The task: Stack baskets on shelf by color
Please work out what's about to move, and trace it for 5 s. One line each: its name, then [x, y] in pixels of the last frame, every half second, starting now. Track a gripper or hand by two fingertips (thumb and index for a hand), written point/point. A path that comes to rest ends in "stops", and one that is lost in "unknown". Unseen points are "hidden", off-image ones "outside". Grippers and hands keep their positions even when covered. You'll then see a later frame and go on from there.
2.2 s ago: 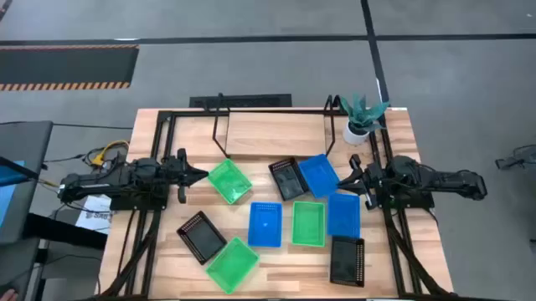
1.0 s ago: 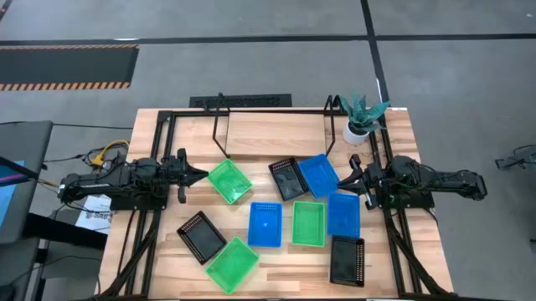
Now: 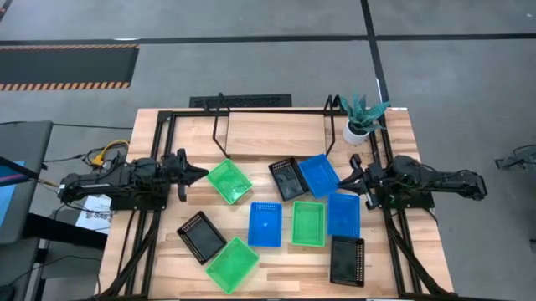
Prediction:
green plastic basket: [229, 181] [229, 181] [229, 181] [229, 181] [229, 181] [229, 181] [229, 181] [229, 181] [230, 181] [230, 176] [245, 176]
robot's left gripper: [209, 172]/[209, 173] [208, 165]/[208, 165] [207, 161]/[207, 162] [204, 154]/[204, 154] [184, 140]/[179, 144] [219, 151]/[222, 153] [214, 162]/[221, 168] [212, 162]/[218, 168] [210, 169]/[216, 174] [212, 171]/[213, 171] [227, 170]/[227, 170]
robot's right gripper: [339, 187]/[337, 184] [343, 184]/[342, 180] [341, 186]/[339, 183] [338, 176]/[337, 174] [384, 133]/[377, 126] [355, 129]/[357, 119] [350, 141]/[357, 135] [344, 148]/[352, 143] [338, 155]/[347, 148] stops

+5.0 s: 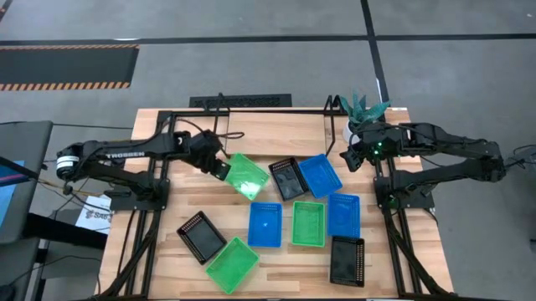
green plastic basket: [245, 176] [276, 145] [296, 132] [293, 133] [290, 134] [290, 134] [292, 133] stops
robot's left gripper: [227, 170]/[227, 170] [257, 133]/[257, 133] [283, 116]/[283, 116] [284, 114]/[284, 115] [280, 100]/[282, 109] [265, 128]/[265, 128] [279, 126]/[279, 126] [277, 123]/[277, 123] [246, 119]/[248, 125] [225, 192]/[225, 204] [229, 213]/[229, 223]
robot's right gripper: [337, 155]/[346, 149] [337, 155]/[345, 148] [337, 155]/[346, 148] [336, 154]/[345, 148] [336, 154]/[345, 148] [336, 153]/[344, 146] [336, 152]/[344, 146] [337, 162]/[346, 155] [325, 196]/[330, 185] [343, 212]/[347, 199] [345, 213]/[349, 200]

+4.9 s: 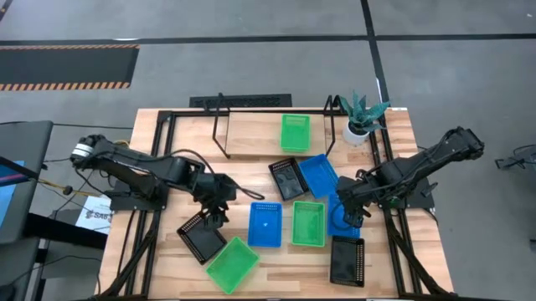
green plastic basket: [232, 265] [232, 265] [233, 265] [235, 264] [238, 263] [234, 244] [254, 190] [274, 131] [284, 119] [291, 122] [291, 126]
human hand: outside outside outside outside outside outside outside outside [239, 299]/[248, 293] [252, 297]/[263, 284] [255, 299]/[266, 288]
robot's left gripper: [229, 210]/[229, 220] [234, 225]/[233, 236] [241, 232]/[238, 243] [242, 237]/[239, 247] [239, 239]/[239, 239] [232, 224]/[232, 224] [248, 170]/[248, 170] [261, 107]/[261, 107] [278, 98]/[278, 98] [283, 103]/[283, 103] [285, 108]/[285, 108]
robot's right gripper: [344, 213]/[349, 200] [345, 213]/[349, 200] [347, 212]/[351, 199] [351, 213]/[355, 200] [349, 209]/[353, 196] [346, 210]/[350, 197] [342, 205]/[347, 193] [335, 199]/[343, 189] [329, 199]/[338, 190] stops

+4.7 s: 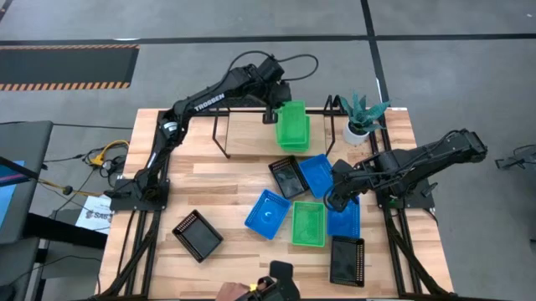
green plastic basket: [308, 224] [308, 224] [308, 224] [308, 224] [308, 224] [308, 224] [308, 224] [308, 224] [304, 224] [306, 217] [307, 209]
robot's left gripper: [284, 105]/[284, 105] [286, 110]/[286, 110] [288, 105]/[287, 111] [281, 127]/[280, 133] [296, 167]/[294, 174] [307, 192]/[303, 203] [305, 201]/[301, 213] [308, 198]/[305, 210] [305, 200]/[303, 208] [303, 208]/[303, 208] [307, 184]/[307, 184]
robot's right gripper: [329, 198]/[337, 189] [329, 197]/[337, 188] [329, 197]/[337, 188] [331, 197]/[340, 188] [341, 206]/[348, 195] [359, 228]/[367, 217] stops

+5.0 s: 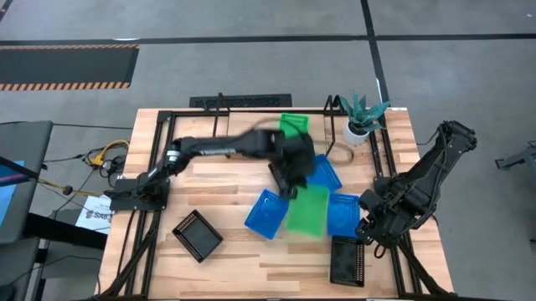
green plastic basket: [307, 209] [300, 180] [293, 151] [287, 128] [286, 129] [290, 131] [292, 132] [294, 132] [297, 132] [299, 131] [301, 131]
human hand: outside outside outside [248, 294]/[262, 283] [251, 297]/[266, 285] [253, 299]/[276, 280] outside outside outside outside outside
robot's left gripper: [307, 184]/[307, 184] [289, 108]/[289, 108] [285, 103]/[285, 103] [286, 108]/[286, 108] [288, 109]/[287, 111] [292, 104]/[290, 112] [267, 99]/[267, 101] [269, 135]/[269, 135] [286, 139]/[286, 139] [279, 133]/[279, 133] [288, 121]/[288, 121]
robot's right gripper: [359, 229]/[368, 220] [356, 224]/[365, 215] [353, 221]/[364, 214] [349, 215]/[360, 208] stops

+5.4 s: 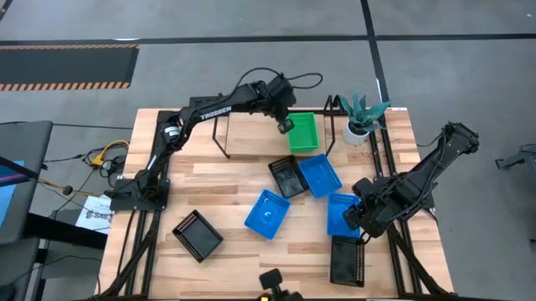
black plastic basket: [289, 176] [289, 176] [289, 176] [289, 176] [289, 176] [289, 176] [283, 169] [277, 160] [273, 150] [271, 136] [271, 134]
robot's left gripper: [287, 112]/[287, 112] [282, 127]/[282, 127] [291, 126]/[291, 126] [266, 150]/[266, 153] [279, 150]/[282, 162] [275, 157]/[278, 166] [274, 160]/[274, 161] [270, 155]/[270, 155] [260, 127]/[260, 127] [265, 117]/[265, 117] [266, 115]/[266, 115]

